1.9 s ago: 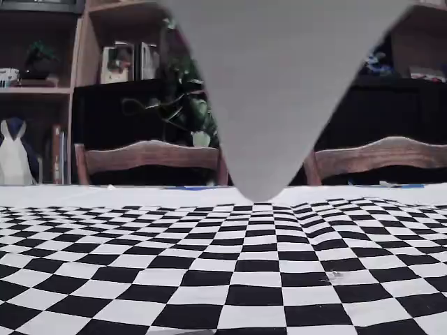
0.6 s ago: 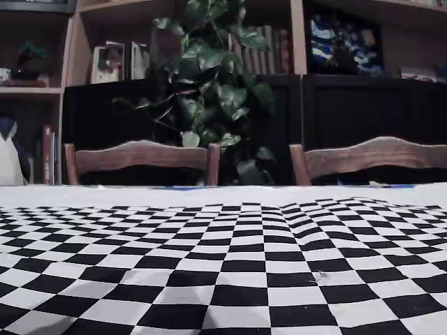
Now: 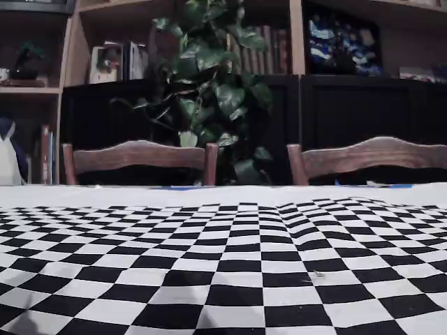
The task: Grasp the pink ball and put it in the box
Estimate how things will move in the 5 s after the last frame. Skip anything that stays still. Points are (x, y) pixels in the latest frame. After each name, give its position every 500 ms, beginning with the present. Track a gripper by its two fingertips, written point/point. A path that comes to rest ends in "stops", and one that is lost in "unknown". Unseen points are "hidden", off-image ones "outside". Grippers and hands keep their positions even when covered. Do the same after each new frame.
pink faceted ball: hidden hidden hidden hidden hidden hidden hidden (139, 274) (166, 274) (193, 274) (209, 274)

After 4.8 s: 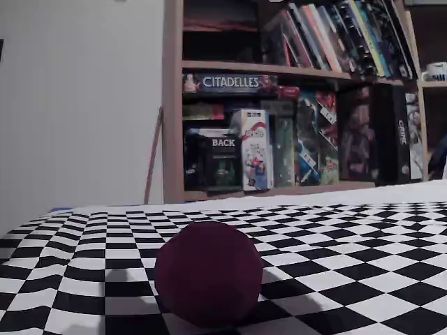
pink faceted ball: (209, 274) (209, 274) (209, 274) (209, 274) (208, 274) (207, 274) (204, 274) (198, 274) (195, 274) (191, 274) (191, 274)
white and black robot gripper: outside outside outside (107, 140)/(281, 135) (104, 166)/(283, 161) (101, 192)/(285, 187) (98, 218)/(286, 214) (95, 241)/(287, 238) (95, 262)/(288, 259) (94, 283)/(289, 281) (96, 288)/(288, 285)

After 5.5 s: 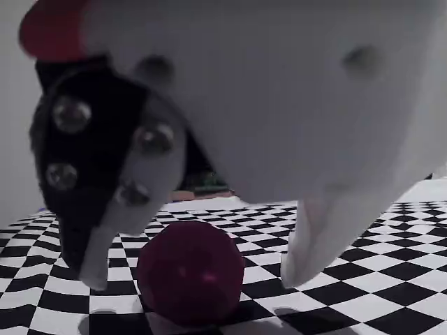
pink faceted ball: (191, 274) (196, 274) (201, 274) (205, 274) (209, 274) (209, 274) (211, 273) (224, 272) (234, 258) (232, 197) (231, 135)
white and black robot gripper: (100, 289)/(287, 286) (105, 280)/(285, 278) (108, 283)/(284, 281) (108, 295)/(284, 292) (108, 303)/(285, 301) (111, 298)/(284, 295) (119, 294)/(283, 290) (150, 299)/(285, 293) (175, 292)/(286, 283) (174, 231)/(282, 223) (174, 171)/(277, 164)

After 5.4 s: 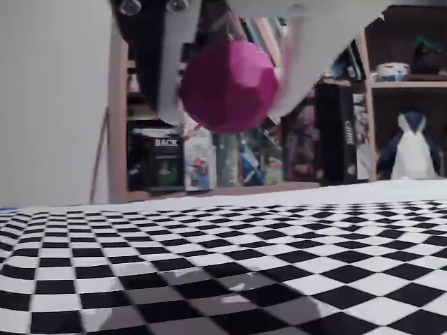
pink faceted ball: (229, 87) (229, 50) (229, 14) hidden hidden hidden hidden hidden hidden hidden hidden
white and black robot gripper: (173, 123)/(274, 116) (176, 77)/(273, 70) (180, 32)/(273, 25) outside outside outside outside outside outside outside outside

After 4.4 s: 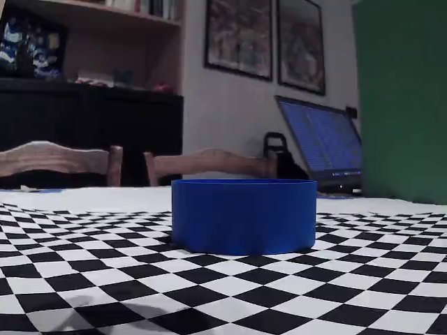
pink faceted ball: hidden hidden hidden (229, 0) (230, 0) (231, 14) (232, 37) (233, 61) (233, 84) (233, 107) (233, 121)
white and black robot gripper: outside outside outside (189, 12)/(268, 6) (190, 20)/(267, 14) (193, 38)/(266, 32) (195, 62)/(265, 57) (197, 87)/(263, 81) (199, 108)/(262, 102) (202, 129)/(261, 124) (203, 142)/(260, 137)

